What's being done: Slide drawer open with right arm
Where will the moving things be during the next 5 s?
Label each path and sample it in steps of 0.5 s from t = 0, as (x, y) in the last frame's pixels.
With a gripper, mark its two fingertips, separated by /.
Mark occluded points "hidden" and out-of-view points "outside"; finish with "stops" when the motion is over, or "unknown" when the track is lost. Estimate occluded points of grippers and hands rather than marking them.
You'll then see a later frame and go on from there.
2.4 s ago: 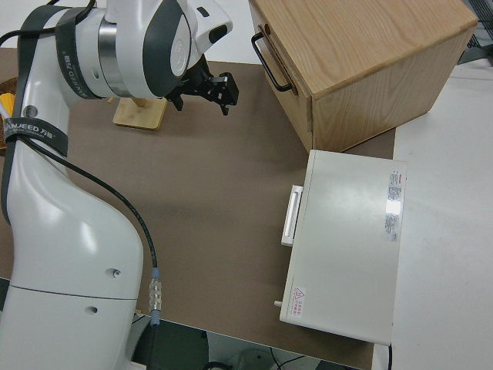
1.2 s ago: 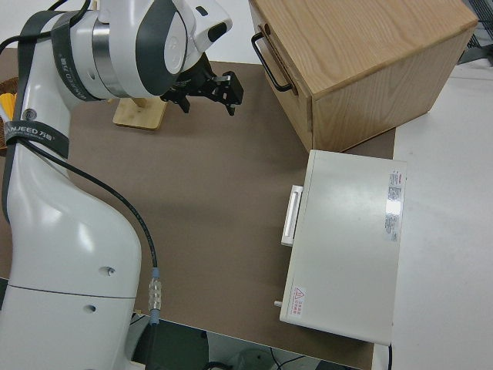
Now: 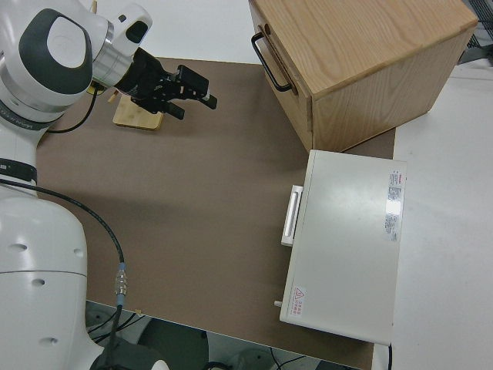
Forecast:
wooden drawer with black handle: (327, 45) (327, 45) (327, 45) (327, 45) (327, 45) (327, 45) (327, 45) (327, 45) (326, 45) (321, 47) (316, 49)
robot's right gripper: (216, 105)/(185, 116) (220, 97)/(200, 117) (220, 83)/(210, 110) (235, 77)/(234, 106) (257, 60)/(260, 89) (261, 56)/(266, 84) (268, 52)/(272, 80) (268, 46)/(273, 73) (271, 50)/(272, 58) (269, 52)/(270, 57) (254, 59)/(255, 64)

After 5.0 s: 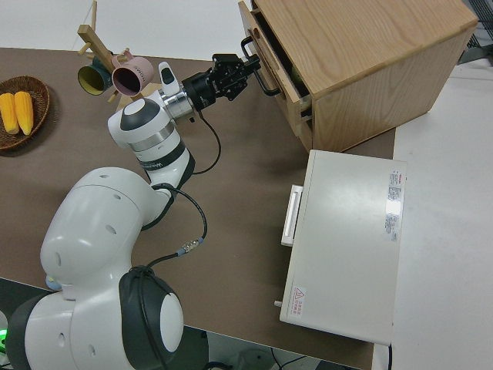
wooden drawer with black handle: (316, 49) (294, 60) (272, 70) (257, 78) (241, 85) (227, 92) stops
small green packet: (300, 72) (279, 82) (258, 92) (242, 101) (226, 109) (211, 116) stops
robot's right gripper: (254, 59)/(255, 64) (233, 69)/(235, 75) (208, 82)/(210, 87) (187, 94)/(190, 98) (168, 103)/(171, 108) (165, 106)/(168, 110) (159, 104)/(166, 116) (149, 101)/(163, 122) (139, 107)/(149, 127) (122, 112)/(119, 128) (127, 111)/(105, 118)

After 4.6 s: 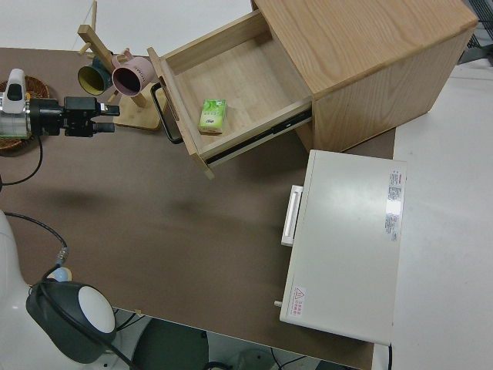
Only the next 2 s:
robot's right gripper: (118, 112)/(112, 127) (132, 110)/(107, 115) (167, 107)/(129, 104) (215, 122)/(173, 117) (230, 129)/(186, 123)

